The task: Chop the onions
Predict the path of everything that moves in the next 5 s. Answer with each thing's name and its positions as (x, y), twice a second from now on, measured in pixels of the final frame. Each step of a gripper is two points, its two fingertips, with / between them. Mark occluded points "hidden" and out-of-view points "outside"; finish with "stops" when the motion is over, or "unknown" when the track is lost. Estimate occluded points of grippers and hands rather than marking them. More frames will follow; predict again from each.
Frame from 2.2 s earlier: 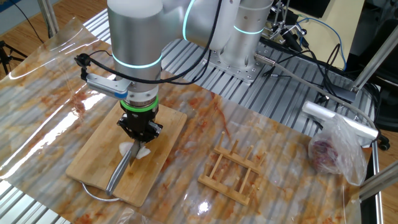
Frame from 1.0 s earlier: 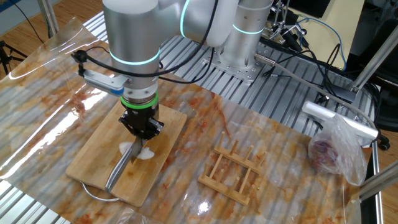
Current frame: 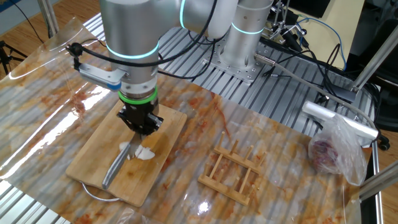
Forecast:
steel kitchen knife: (132, 144) (127, 140) (127, 140) (126, 140) (127, 142) (127, 145) (124, 145) (120, 142) stops
gripper: (142, 137)/(141, 137) (136, 135)/(136, 135) (135, 135)/(135, 135) (134, 135)/(134, 135) (135, 138)/(135, 138) (137, 142)/(136, 142) (136, 140)/(136, 140) (133, 134)/(132, 134) (127, 135)/(127, 134) (128, 138)/(128, 138) (129, 139)/(128, 139)

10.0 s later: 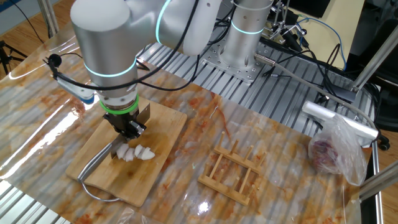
steel kitchen knife: (117, 142) (116, 142) (119, 144) (122, 144) (123, 144) (122, 145) (121, 146) (121, 143) (121, 139) (129, 139) (146, 140)
gripper: (129, 139)/(128, 138) (129, 139)/(128, 138) (132, 140)/(132, 140) (132, 139)/(132, 139) (132, 140)/(132, 140) (134, 140)/(133, 139) (132, 140)/(132, 140) (131, 140)/(131, 139) (132, 132)/(131, 132) (139, 132)/(139, 132) (157, 135)/(157, 134)

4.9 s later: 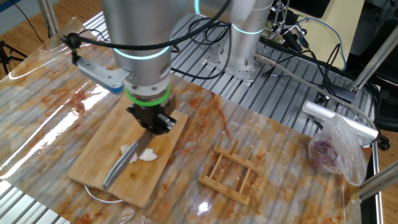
steel kitchen knife: (141, 140) (166, 139) (186, 140) (195, 139) (198, 139) (201, 138) (205, 140) (209, 143) (213, 148) (217, 153) (219, 158)
gripper: (154, 134)/(153, 134) (178, 134)/(178, 134) (197, 135)/(197, 135) (206, 135)/(206, 135) (207, 134)/(207, 134) (207, 134)/(206, 134) (207, 134)/(207, 134) (221, 138)/(220, 138) (226, 142)/(226, 142) (226, 147)/(226, 147) (224, 154)/(224, 154)

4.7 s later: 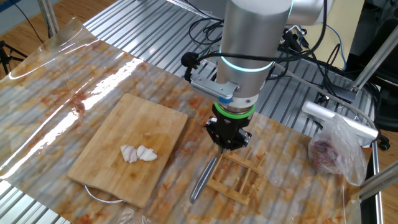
steel kitchen knife: (218, 155) (219, 160) (216, 164) (215, 164) (215, 164) (215, 165) (215, 167) (215, 165) (214, 168) stops
gripper: (225, 152)/(224, 151) (225, 157)/(225, 157) (222, 162)/(222, 162) (220, 164)/(220, 164) (220, 164)/(220, 164) (220, 164)/(220, 163) (220, 164)/(220, 163) (220, 163)/(220, 163) (219, 166)/(219, 166) (220, 165)/(219, 164) (224, 168)/(216, 163)

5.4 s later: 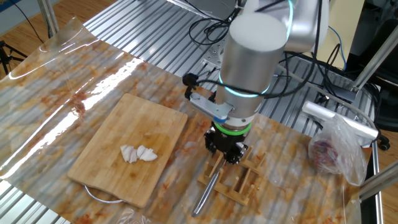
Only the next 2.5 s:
gripper: (227, 164)/(216, 157) (228, 152)/(217, 144) (223, 137)/(212, 129) (203, 131)/(191, 124) (182, 130)/(176, 127) (176, 130)/(170, 127)

